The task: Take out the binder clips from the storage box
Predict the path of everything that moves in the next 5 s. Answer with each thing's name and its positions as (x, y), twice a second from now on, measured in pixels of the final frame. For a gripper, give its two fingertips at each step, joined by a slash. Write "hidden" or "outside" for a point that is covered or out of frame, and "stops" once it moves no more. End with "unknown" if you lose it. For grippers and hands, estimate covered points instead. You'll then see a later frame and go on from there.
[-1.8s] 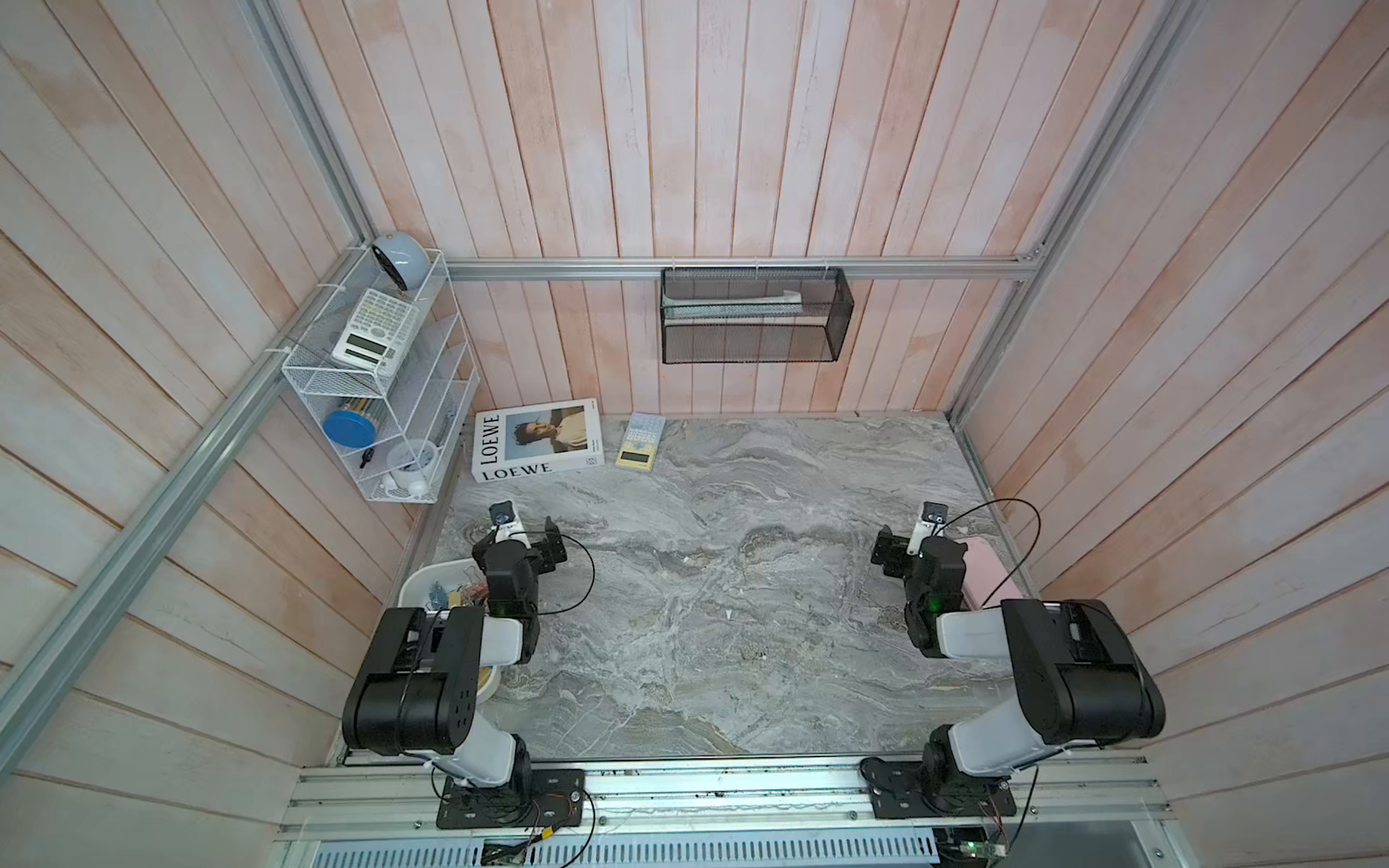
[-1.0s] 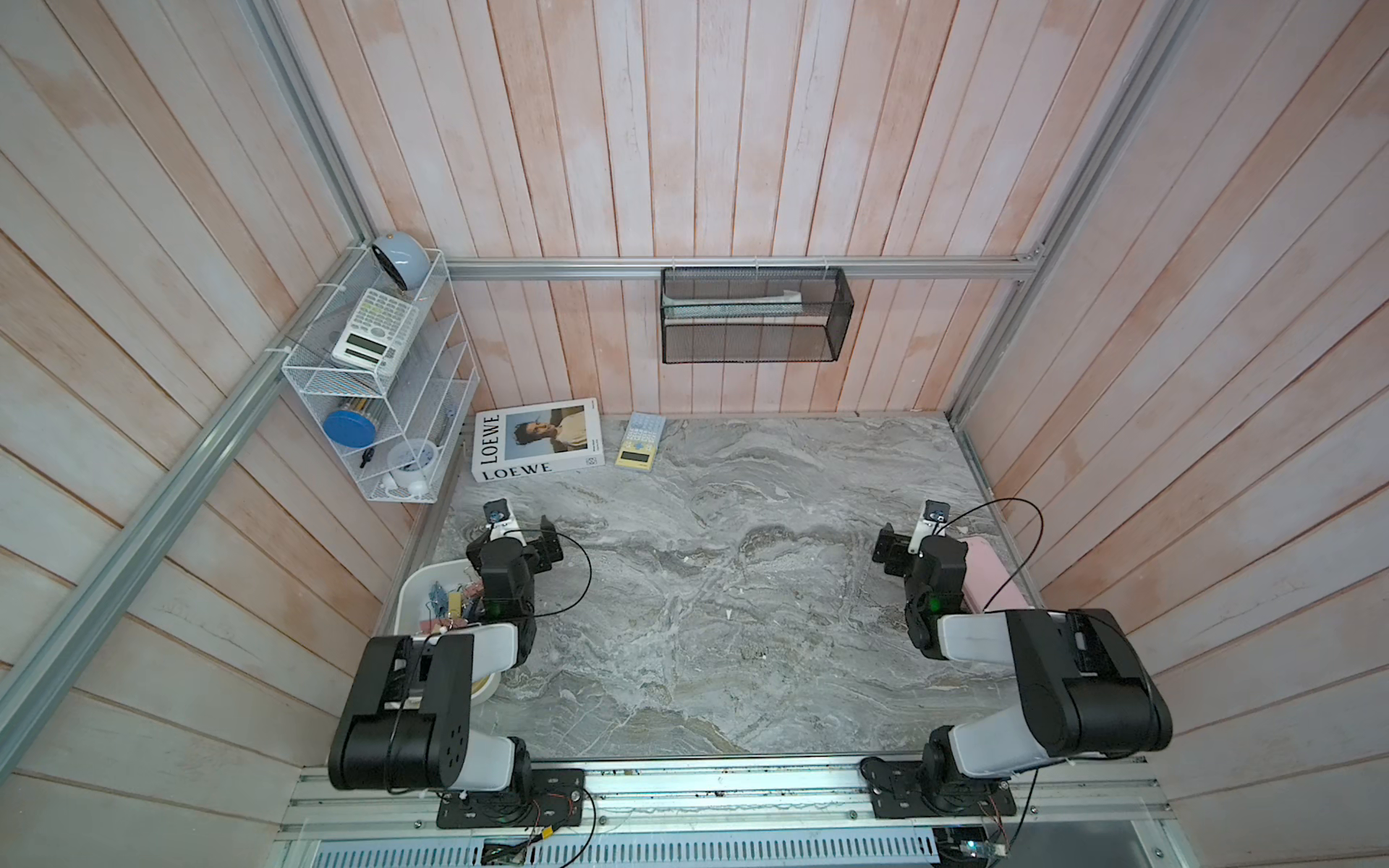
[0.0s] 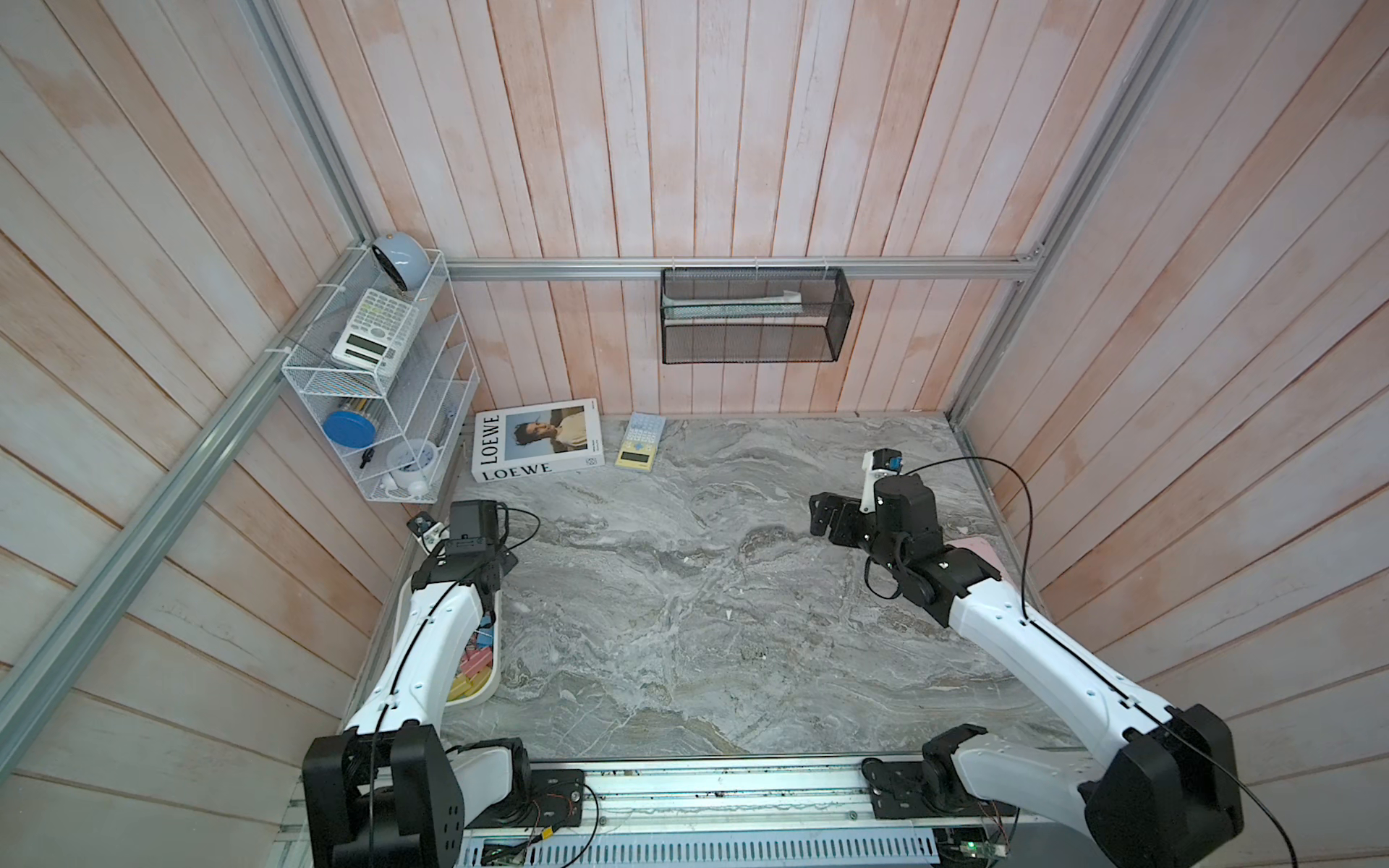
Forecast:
white storage box: (445, 631) (465, 633) (485, 635) (549, 617) (677, 569) (712, 560) stops
yellow binder clip: hidden hidden hidden (493, 642) hidden hidden (712, 566) (712, 566) (713, 566) hidden (714, 560)
yellow binder clip: hidden hidden hidden (542, 670) (664, 620) (696, 608) stops
pink binder clip: hidden hidden hidden (540, 645) (665, 598) (699, 588) stops
robot's left gripper: (443, 596)/(486, 558) (465, 609)/(496, 588) (495, 612)/(508, 606) (585, 572)/(590, 571) (727, 540)/(732, 539) (760, 542)/(767, 541) (699, 517)/(751, 504) (675, 528)/(702, 525) (687, 553)/(703, 555) (697, 561)/(704, 563) (700, 550)/(702, 551)
robot's right gripper: (812, 499)/(862, 508) (787, 517)/(839, 518) (800, 521)/(854, 523) (818, 541)/(873, 545) (846, 566)/(903, 573) (856, 580)/(913, 589) (829, 573)/(886, 580) (785, 556)/(840, 557) stops

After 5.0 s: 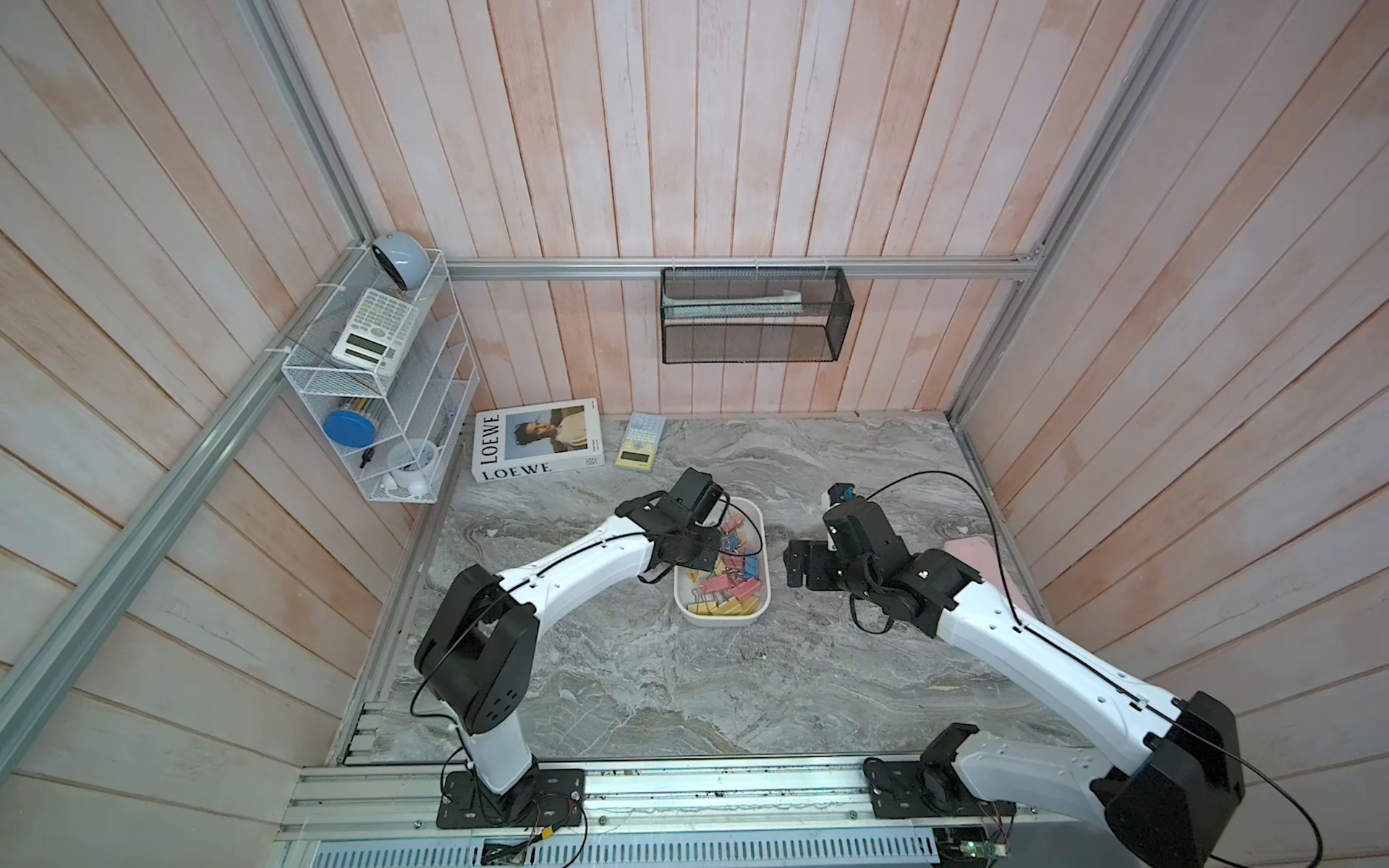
yellow binder clip: (714, 560) (645, 545) (584, 532) (589, 530) (590, 529) (590, 529) (590, 529) hidden hidden (590, 529) (590, 529)
yellow binder clip: (694, 573) (694, 573) (694, 573) (694, 573) (694, 573) (694, 571) (696, 557) (765, 523) (798, 533) (807, 541) (805, 542)
robot's left gripper: (700, 550)/(702, 551) (636, 531)/(639, 530) (572, 515)/(574, 514) (569, 523)/(592, 503) (546, 533)/(584, 500) (536, 548)/(576, 514) (540, 549)/(582, 516) (577, 539)/(623, 514) (631, 557)/(681, 543) (655, 566)/(703, 563) (684, 575)/(705, 578)
robot's right gripper: (785, 555)/(839, 556) (766, 547)/(818, 546) (741, 550)/(793, 544) (700, 549)/(728, 541) (690, 555)/(703, 552) (692, 558)/(696, 557) (695, 546)/(696, 546) (768, 505)/(770, 506) (821, 522)/(822, 522) (806, 518)/(828, 527) (812, 514)/(855, 531)

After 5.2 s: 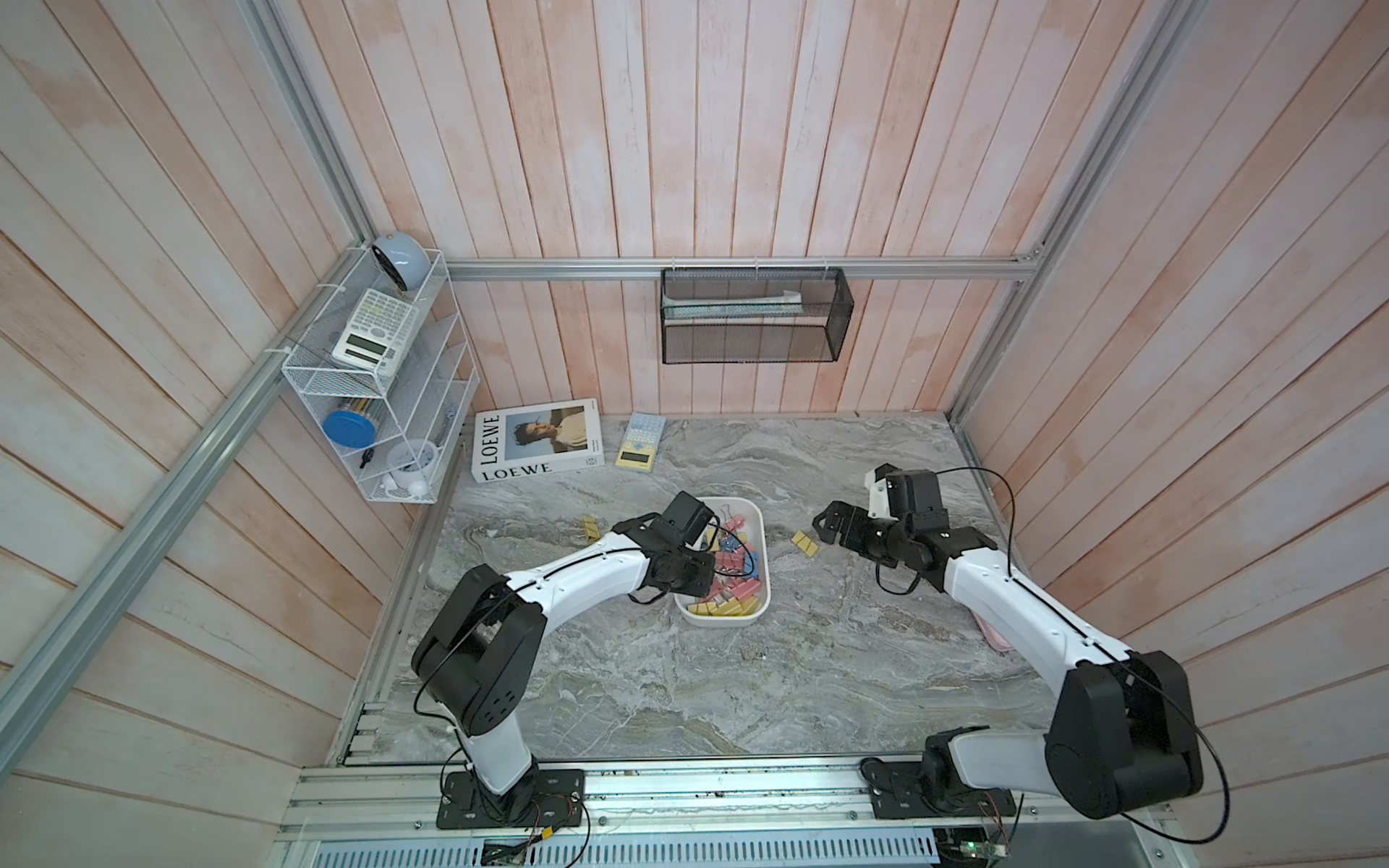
yellow binder clip: (703, 605) (703, 605) (701, 598) (662, 578) (585, 563) (579, 568) stops
pink binder clip: hidden hidden hidden (705, 584) (705, 584) (705, 584) (705, 584) (705, 584) (705, 575) (743, 551) (803, 532)
robot's left gripper: (691, 580)/(711, 583) (702, 588)/(713, 590) (706, 585)/(709, 586) (672, 537)/(674, 537) (566, 545)/(568, 544) (555, 548)/(559, 544) (540, 554)/(568, 527) (535, 551)/(566, 521) (532, 551)/(568, 517) (541, 536)/(579, 504) (555, 529)/(596, 500)
robot's right gripper: (814, 521)/(857, 539) (812, 526)/(855, 543) (807, 529)/(850, 545) (786, 517)/(830, 529) (725, 536)/(766, 536) (708, 552)/(729, 551) (707, 565)/(723, 564) (697, 575)/(713, 574) (697, 579)/(702, 579) (734, 526)/(739, 526) (825, 553)/(830, 554)

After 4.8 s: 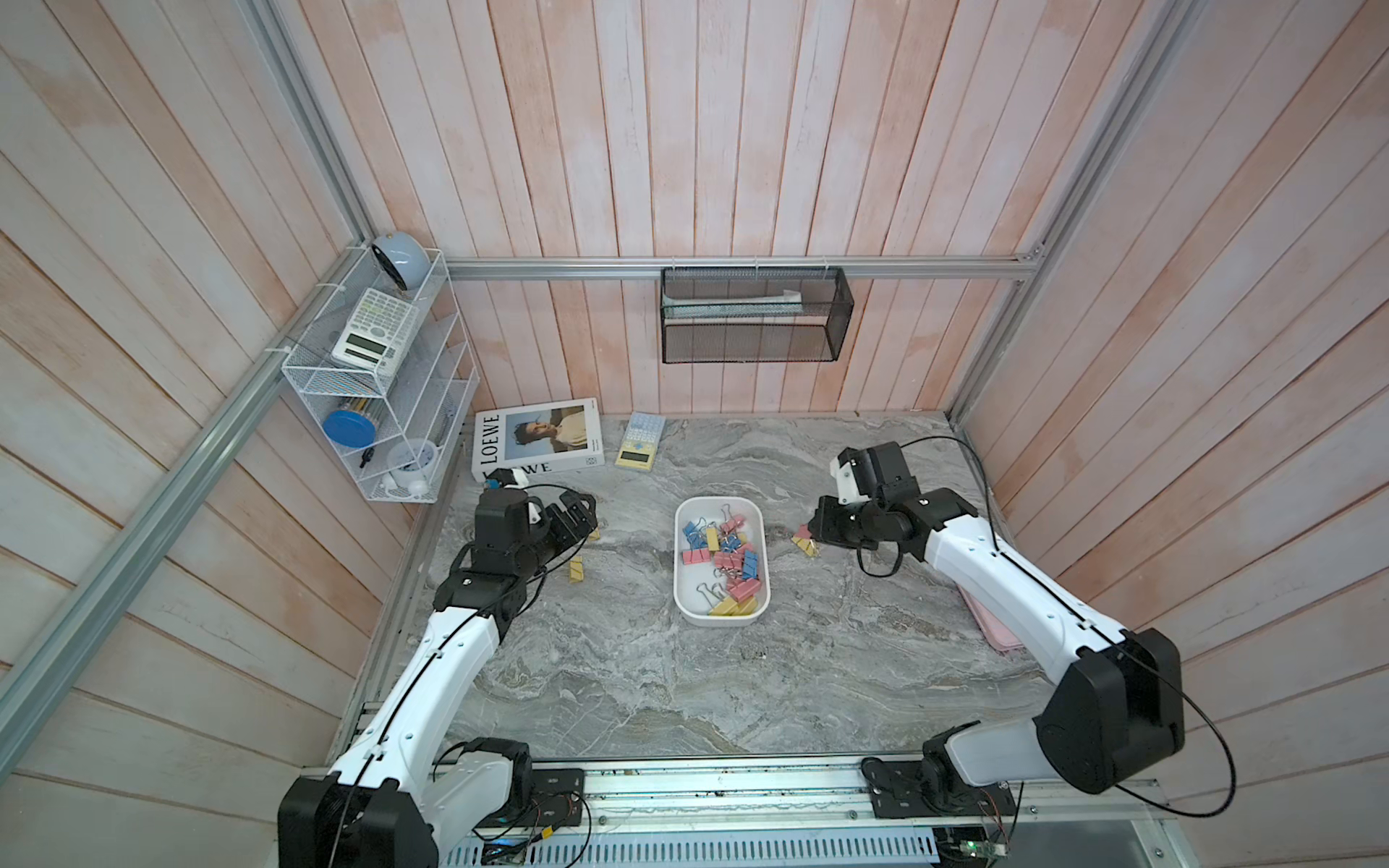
pink binder clip: (803, 532) hidden hidden hidden (854, 577) (850, 578) (847, 577) hidden hidden (816, 588) (816, 588)
robot's left gripper: (552, 529)/(592, 500) (558, 524)/(600, 497) (557, 524)/(599, 497) (551, 529)/(594, 502) (550, 529)/(593, 501) (551, 528)/(595, 500) (549, 529)/(593, 502) (549, 529)/(593, 501) (544, 528)/(589, 500) (543, 530)/(588, 503) (593, 539)/(641, 519)
robot's right gripper: (809, 527)/(814, 528) (851, 574)/(857, 575) (849, 565)/(855, 564) (812, 581)/(832, 575) (817, 570)/(847, 568) (841, 574)/(869, 577) (843, 568)/(856, 570) (845, 575)/(857, 572) (819, 585)/(834, 577) (791, 595)/(817, 586) (788, 564)/(841, 564)

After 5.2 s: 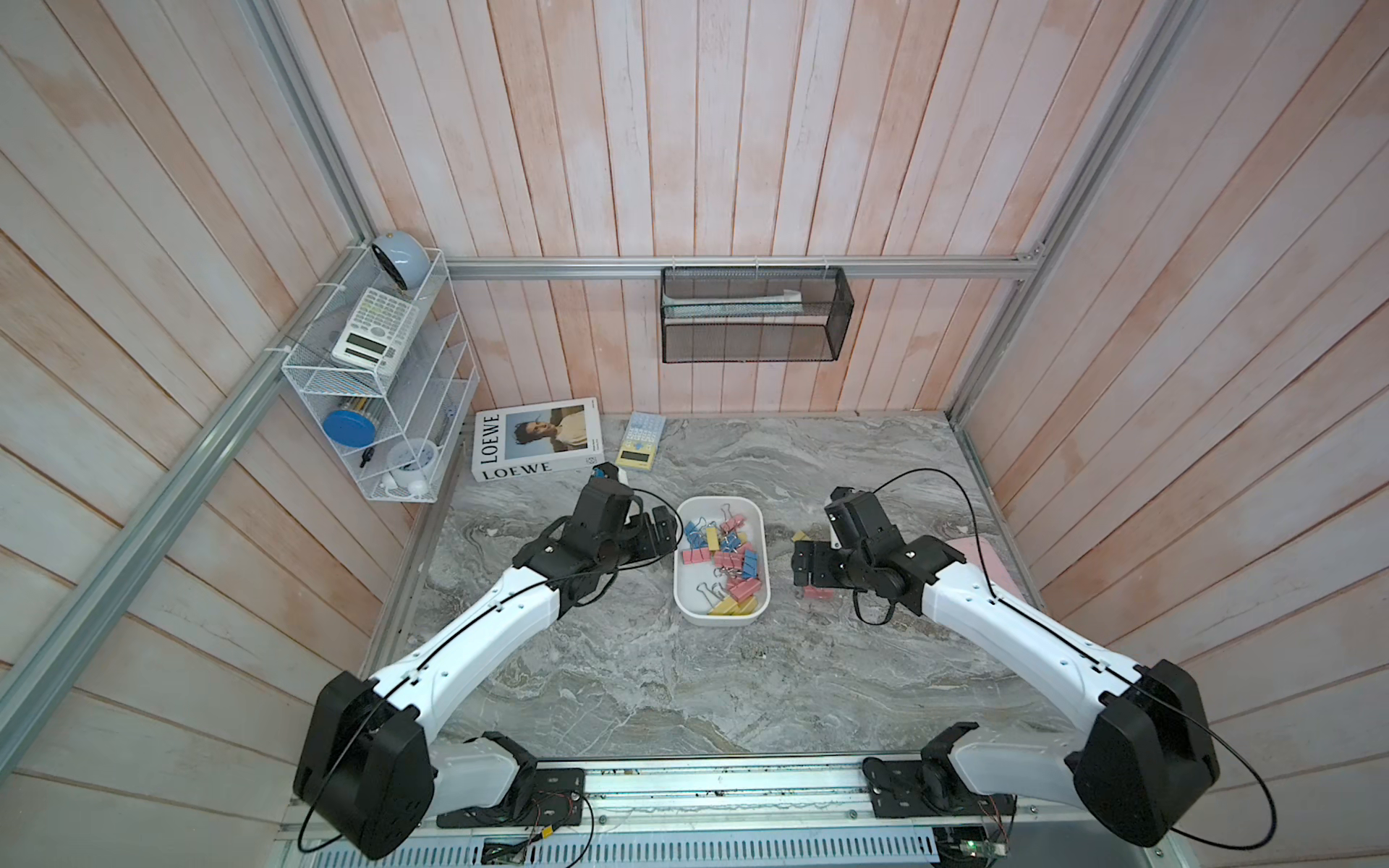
pink binder clip: (694, 556) (694, 556) (694, 556) (697, 561) (700, 563) (701, 560) (648, 556) (580, 589) (566, 601) stops
robot's left gripper: (624, 537)/(674, 524) (683, 523)/(722, 523) (688, 530)/(719, 532) (690, 534)/(717, 539) (698, 546)/(712, 549) (699, 548)/(702, 549) (642, 530)/(644, 530) (558, 584)/(560, 583) (549, 589)/(561, 577) (533, 589)/(571, 553) (526, 584)/(565, 547)
robot's right gripper: (793, 562)/(846, 565) (798, 553)/(850, 559) (798, 553)/(850, 559) (797, 556)/(849, 562) (797, 556)/(849, 562) (795, 557)/(846, 563) (768, 544)/(817, 548) (718, 525)/(756, 523) (701, 522)/(711, 521) (697, 520)/(704, 519) (695, 518)/(696, 518)

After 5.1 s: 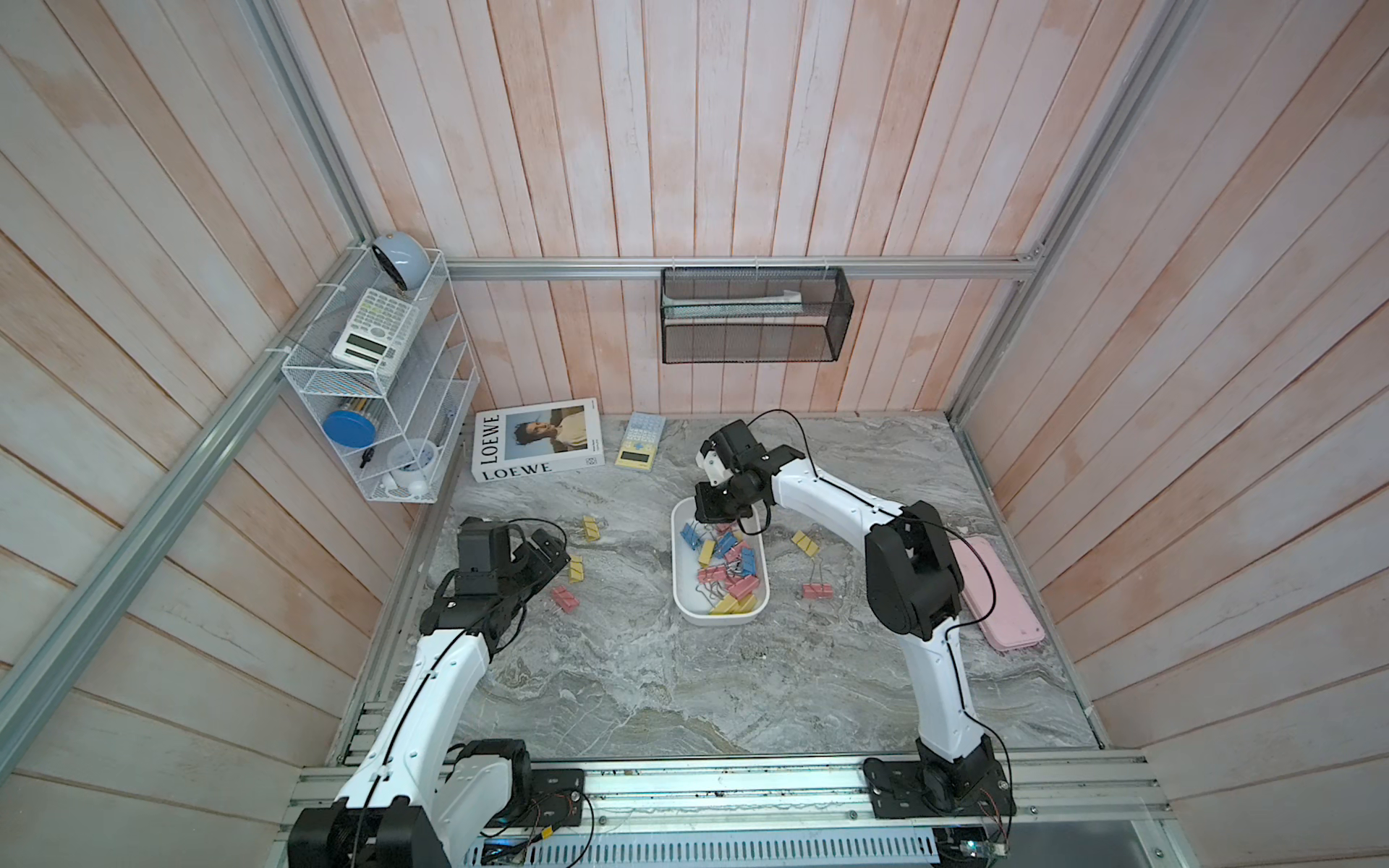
blue binder clip: (690, 536) (736, 510) (800, 533) (858, 570) (849, 577) (849, 577) (849, 577) (849, 577) (849, 577) (849, 577) hidden
yellow binder clip: (705, 551) (705, 551) (705, 551) (705, 551) (705, 551) hidden hidden hidden hidden hidden (597, 584)
robot's left gripper: (523, 583)/(561, 544) (521, 573)/(559, 534) (575, 544)/(616, 515) (642, 528)/(681, 515) (681, 537)/(705, 536) (692, 544)/(707, 547) (697, 543)/(698, 543) (639, 509)/(641, 509) (583, 559)/(585, 559) (588, 575)/(605, 573) (564, 556)/(619, 541)
robot's right gripper: (695, 517)/(696, 517) (731, 484)/(732, 484) (855, 512)/(856, 512) (872, 555)/(873, 556) (856, 547)/(886, 565) (858, 540)/(901, 564) (856, 542)/(899, 566) (828, 518)/(874, 535) (793, 516)/(841, 525) (740, 547)/(787, 547) (711, 573)/(738, 577)

